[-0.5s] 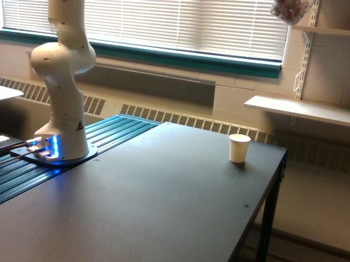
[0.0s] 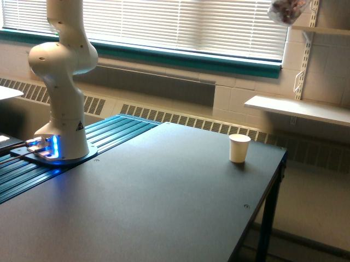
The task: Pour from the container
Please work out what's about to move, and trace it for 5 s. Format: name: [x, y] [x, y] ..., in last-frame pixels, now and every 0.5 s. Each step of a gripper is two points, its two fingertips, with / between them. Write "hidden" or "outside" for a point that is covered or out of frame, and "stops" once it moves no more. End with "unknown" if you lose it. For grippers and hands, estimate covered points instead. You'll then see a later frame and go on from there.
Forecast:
clear plastic container: [290, 4] [281, 28] [272, 52] [253, 77] [240, 92] [226, 107] [220, 113] [213, 119] [215, 118] [220, 119] [222, 122]
gripper: outside [278, 27]/[279, 26] [272, 52]/[273, 51] [252, 79]/[253, 78] [241, 93]/[241, 92] [226, 107]/[227, 106] [221, 113]/[222, 112] [212, 119]/[213, 118] [215, 116]/[215, 115] [219, 118]/[220, 117] [221, 122]/[222, 121]

